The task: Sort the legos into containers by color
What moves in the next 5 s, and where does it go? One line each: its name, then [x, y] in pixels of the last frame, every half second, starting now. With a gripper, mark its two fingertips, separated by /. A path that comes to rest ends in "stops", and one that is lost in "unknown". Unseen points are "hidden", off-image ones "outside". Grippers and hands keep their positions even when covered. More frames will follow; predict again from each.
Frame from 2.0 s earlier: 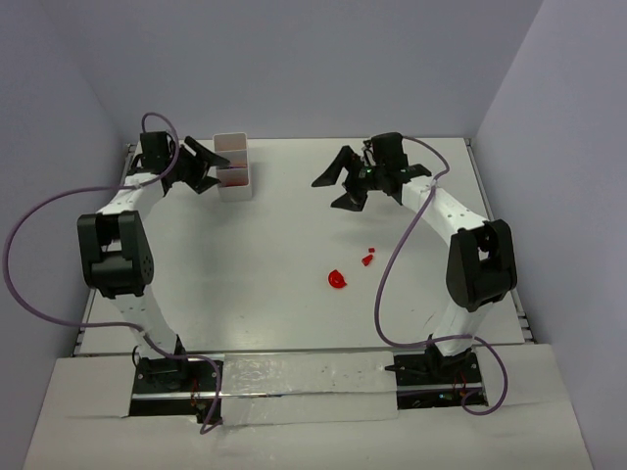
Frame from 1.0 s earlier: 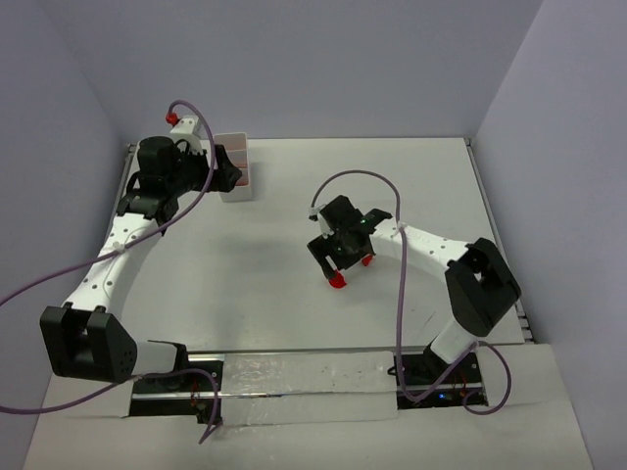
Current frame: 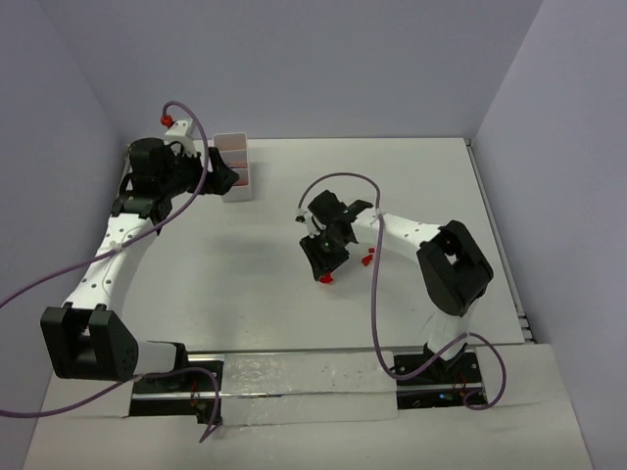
red curved lego piece: [325, 276] [318, 206] [312, 205] [308, 204] [305, 204] [299, 203] [256, 187] hidden hidden [235, 182] [235, 183]
robot's left gripper: [210, 172]/[237, 175] [240, 204]/[259, 207] [278, 194]/[295, 201] [292, 201]/[306, 207] [299, 200]/[307, 203] [301, 202]/[304, 203] [247, 191]/[250, 193] [229, 180]/[231, 184] [230, 173]/[231, 177] [229, 173]/[231, 177] [228, 168]/[233, 179]
robot's right gripper: [317, 278]/[328, 271] [312, 199]/[321, 204] [305, 196]/[313, 206] [302, 195]/[308, 206] [297, 196]/[303, 207] [295, 191]/[305, 209] [319, 180]/[335, 198] [322, 184]/[339, 199] [324, 183]/[341, 198] [324, 183]/[342, 198] [336, 194]/[359, 203]

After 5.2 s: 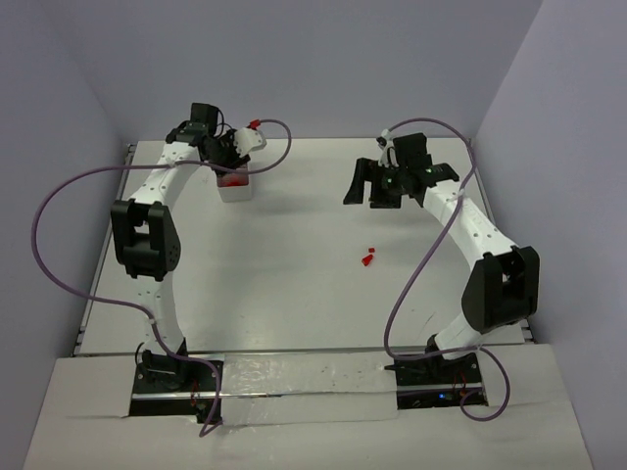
red cone lego piece: [367, 259] [367, 259] [367, 259] [367, 259] [367, 260] [366, 261] [336, 220] [316, 195] [312, 195] hidden hidden
robot's left gripper: [229, 161]/[234, 172] [229, 145]/[238, 157] [236, 168]/[245, 178] [236, 166]/[245, 177] [236, 166]/[245, 177] [237, 166]/[247, 177] [249, 195]/[258, 200] [277, 194]/[289, 198] [292, 192]/[306, 193] [300, 186]/[312, 188] [303, 188]/[305, 188]
robot's right gripper: [344, 202]/[369, 205] [364, 247]/[381, 239] [358, 261]/[376, 251] [357, 268]/[375, 258] [356, 265]/[372, 256] [358, 264]/[367, 258] [322, 213]/[332, 214] [309, 187]/[317, 195] [302, 186]/[309, 195] stops

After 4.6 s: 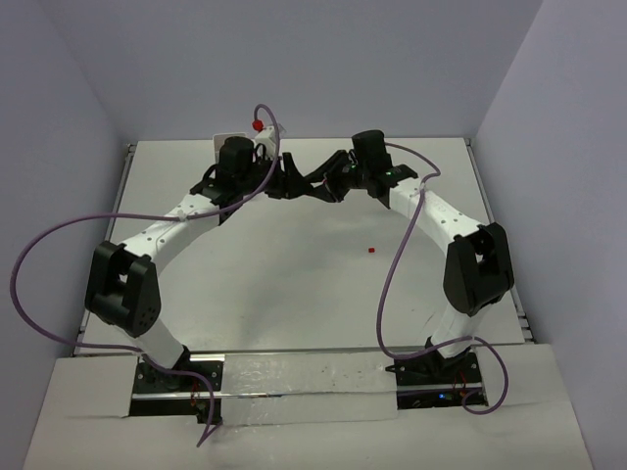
robot's left gripper: [301, 186]/[312, 187] [301, 187]/[304, 187] [239, 170]/[242, 170] [218, 177]/[221, 177] [224, 170]/[227, 169] [225, 169]/[227, 169] [221, 170]/[228, 169] [218, 160]/[227, 160] [218, 148]/[228, 149] [219, 155]/[229, 156] [219, 155]/[229, 156]
robot's right gripper: [300, 182]/[305, 193] [296, 178]/[308, 200] [317, 182]/[340, 199] [335, 203]/[364, 204] [338, 205]/[367, 205] [338, 205]/[367, 205] [338, 205]/[368, 205] [356, 219]/[379, 216] [374, 243]/[389, 239] [365, 251]/[380, 249] [368, 251]/[376, 251]

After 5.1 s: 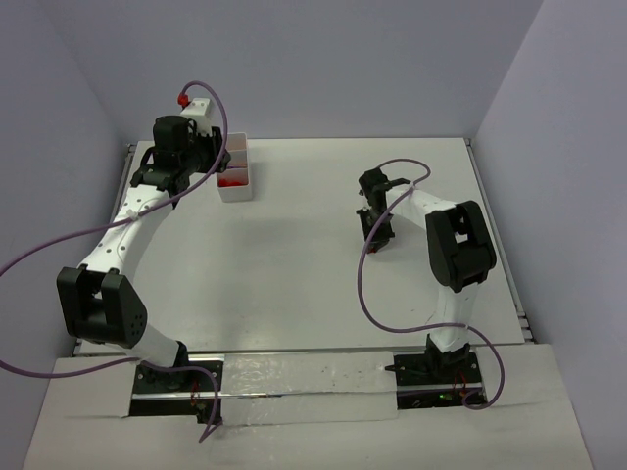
tiny red square lego: [370, 251] hidden [310, 210] [310, 206] hidden hidden hidden hidden hidden [308, 208] [308, 209]
robot's left gripper: [219, 155]/[230, 156] [239, 175]/[258, 183] [279, 204]/[288, 216] [297, 202]/[302, 213] [306, 200]/[310, 210] [311, 205]/[313, 208] [309, 204]/[311, 208] [308, 202]/[310, 205] [307, 201]/[311, 207] [298, 195]/[300, 198] [297, 195]/[304, 206]
robot's right gripper: [369, 251]/[373, 251] [330, 221]/[333, 222] [308, 207]/[308, 210] [308, 201]/[308, 205] [306, 206]/[306, 209] stops

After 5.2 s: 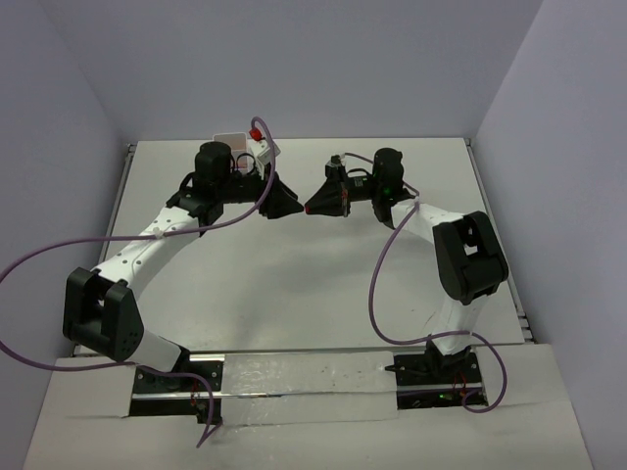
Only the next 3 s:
robot's left gripper: [298, 198]/[304, 207] [306, 202]/[310, 210] [309, 205]/[309, 206] [307, 203]/[307, 203] [256, 180]/[257, 181] [240, 175]/[241, 175] [240, 174]/[241, 174]
robot's right gripper: [306, 206]/[306, 210] [306, 206]/[306, 210] [306, 204]/[306, 208] [306, 194]/[307, 217] [322, 171]/[335, 189] [329, 189]/[349, 202] [329, 190]/[348, 203]

